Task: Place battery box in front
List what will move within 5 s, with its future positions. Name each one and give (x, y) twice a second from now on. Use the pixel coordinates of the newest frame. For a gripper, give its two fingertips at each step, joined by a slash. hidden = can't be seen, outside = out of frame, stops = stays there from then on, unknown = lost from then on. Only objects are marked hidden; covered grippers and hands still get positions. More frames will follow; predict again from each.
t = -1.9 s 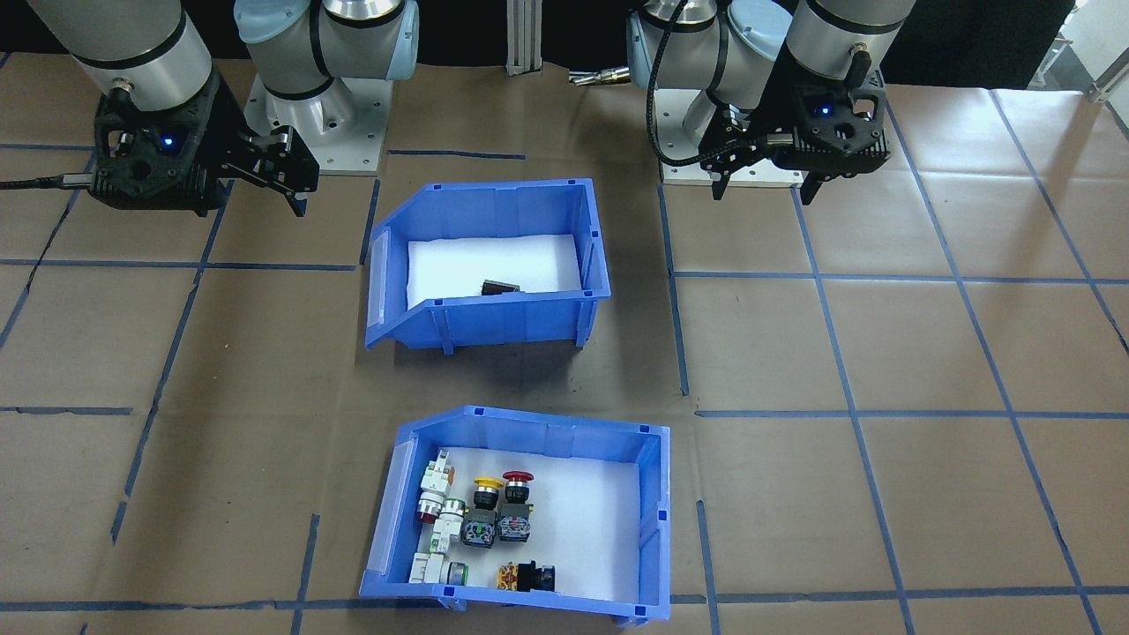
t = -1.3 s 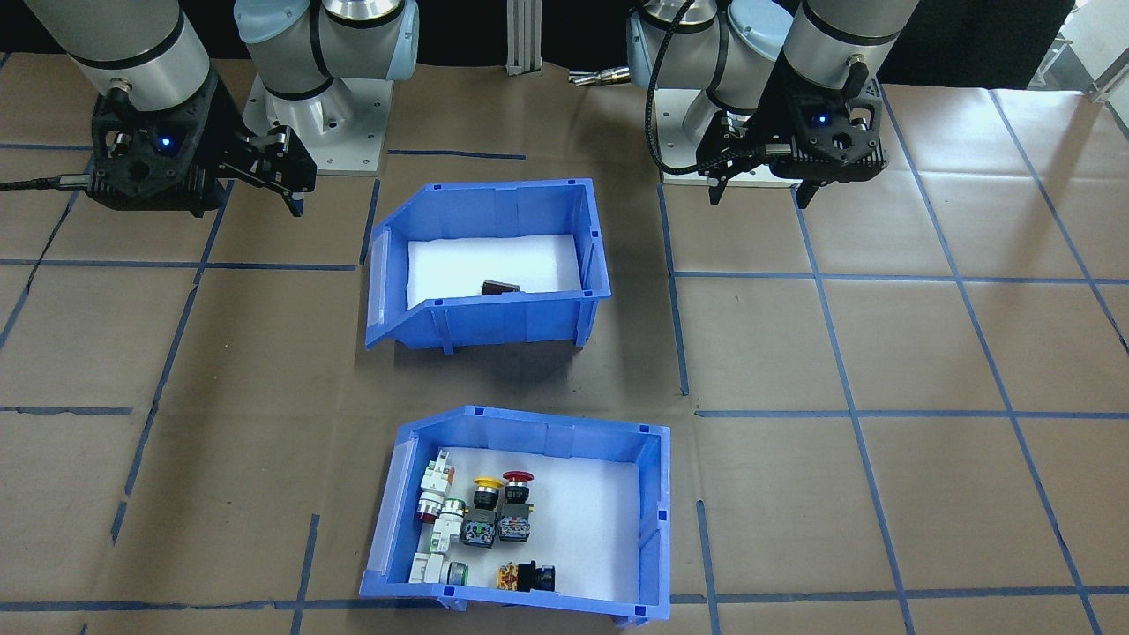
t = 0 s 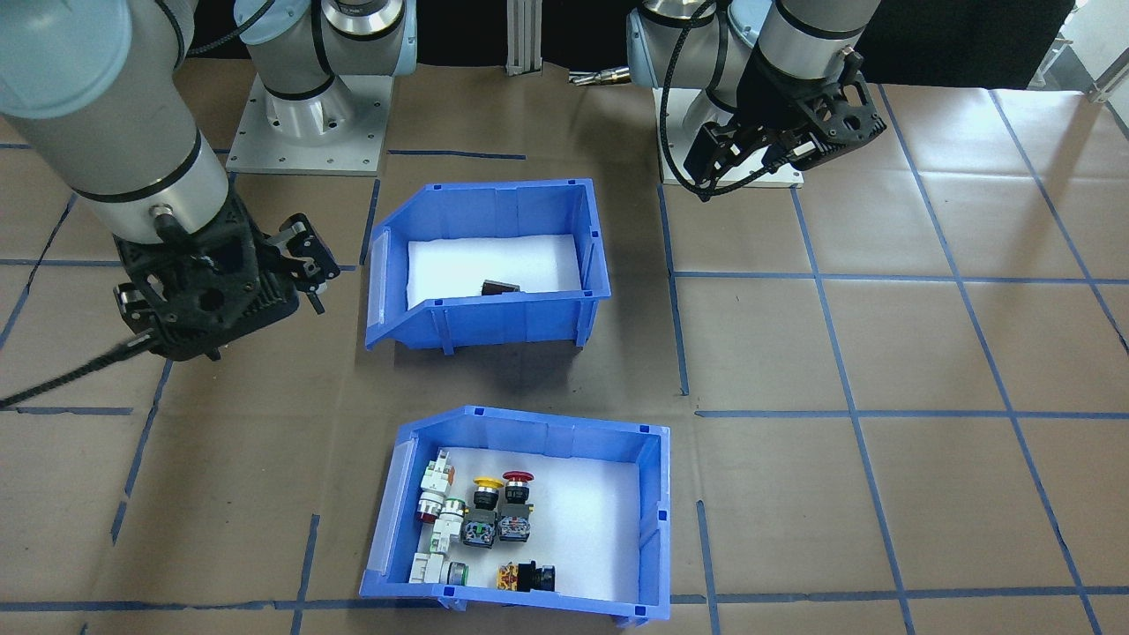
blue bin with black batteries: (489, 266) (489, 266) (489, 266) (489, 266) (489, 266) (488, 268) (488, 270) (487, 272) (544, 283) (601, 295) (592, 363)
blue bin with push buttons: (522, 513) (522, 513) (522, 513) (522, 513) (522, 513) (516, 529) (510, 546) (503, 563) (326, 551) (149, 540) (117, 480)
black cylindrical battery: (501, 289) (501, 289) (501, 289) (501, 289) hidden hidden hidden hidden hidden (619, 312) (612, 360)
left gripper: (319, 312)/(215, 358) (407, 367)/(343, 374) (495, 422)/(471, 391) (558, 469)/(562, 409) (566, 498)/(570, 433) (545, 503)/(547, 447) (523, 507)/(524, 460) (499, 511)/(499, 473) (301, 487)/(306, 455) (103, 462)/(113, 438) (76, 401)/(87, 380)
right gripper: (704, 199)/(788, 180) (649, 203)/(704, 173) (595, 206)/(619, 167) (550, 211)/(553, 167) (525, 222)/(527, 181) (522, 222)/(524, 189) (520, 221)/(522, 196) (519, 221)/(521, 203) (570, 230)/(572, 213) (621, 240)/(624, 223) (618, 309)/(621, 290)

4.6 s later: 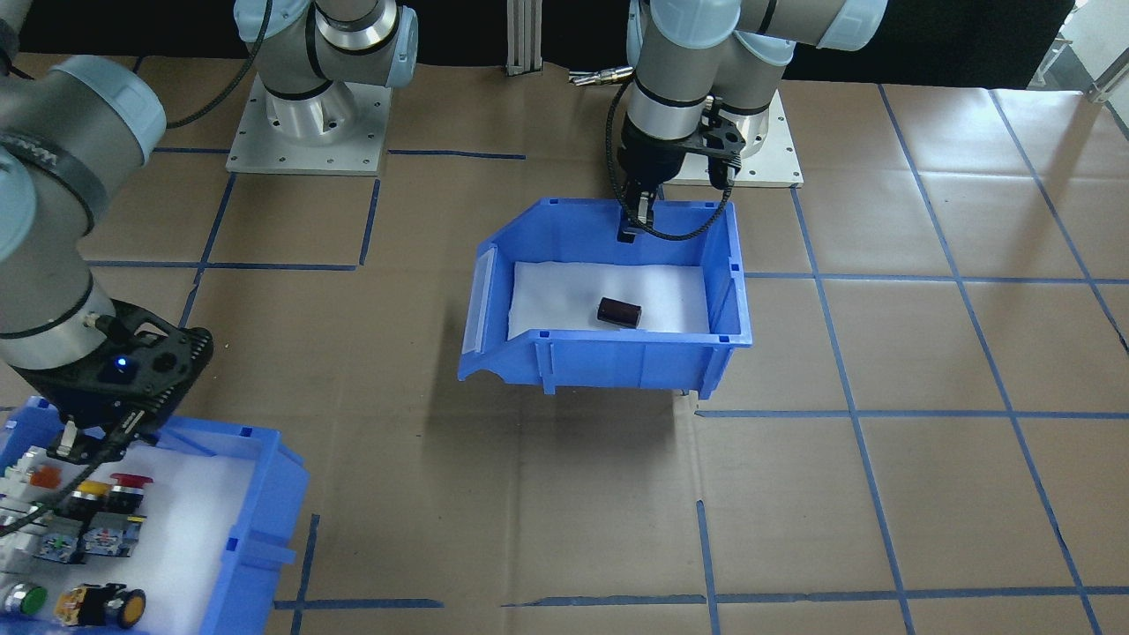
blue bin with black batteries: (609, 296) (590, 374) (571, 451) (548, 509) (519, 524) (490, 539) (471, 549) stops
blue bin with push buttons: (124, 538) (116, 470) (108, 401) (109, 350) (129, 334) (149, 319) (186, 302) (255, 283) (323, 264) (384, 269) (441, 287)
black cylindrical battery: (619, 312) (611, 368) (603, 424) (589, 466) (560, 479) (530, 491) (512, 499) stops
black cylindrical battery: hidden hidden hidden (521, 573) (493, 590) (466, 607) (448, 617) stops
black cylindrical battery: hidden hidden hidden (632, 587) (604, 590) (577, 594) (559, 593) (559, 584) (559, 575) (559, 565) (559, 554)
left gripper: (74, 459)/(85, 436) (77, 391)/(87, 371) (79, 323)/(90, 306) (89, 273)/(99, 257) (114, 260)/(123, 244) (139, 247)/(147, 231) (180, 233)/(187, 217) (251, 217)/(257, 202) (322, 201)/(327, 187) (387, 209)/(391, 195) (450, 229)/(452, 214)
right gripper: (628, 242)/(632, 224) (616, 320)/(620, 301) (604, 399)/(608, 378) (589, 457)/(592, 434) (565, 470)/(568, 444) (541, 482)/(545, 455) (545, 460)/(560, 437) (599, 376)/(648, 364) (652, 291)/(736, 292) (670, 237)/(763, 244) (669, 199)/(759, 209)

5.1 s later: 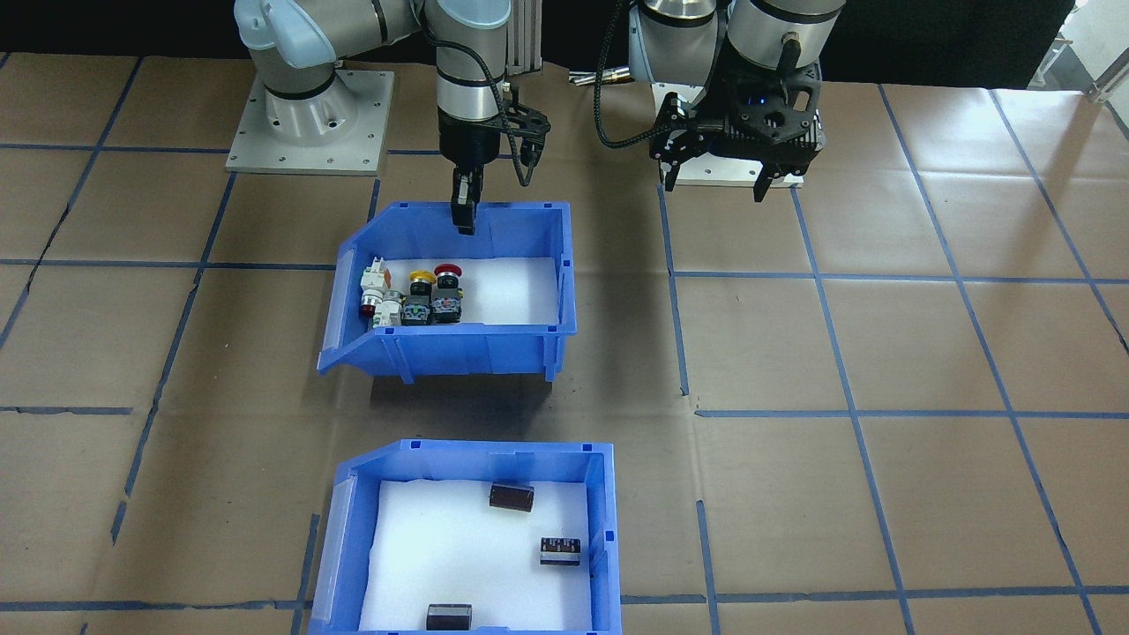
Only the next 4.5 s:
left gripper: (464, 233)/(466, 219) (472, 235)/(474, 221) (474, 239)/(476, 219) (473, 244)/(476, 214) (416, 249)/(446, 212) (363, 252)/(383, 220) (336, 252)/(287, 239) (316, 254)/(218, 253) (313, 261)/(216, 255) (310, 265)/(215, 256)

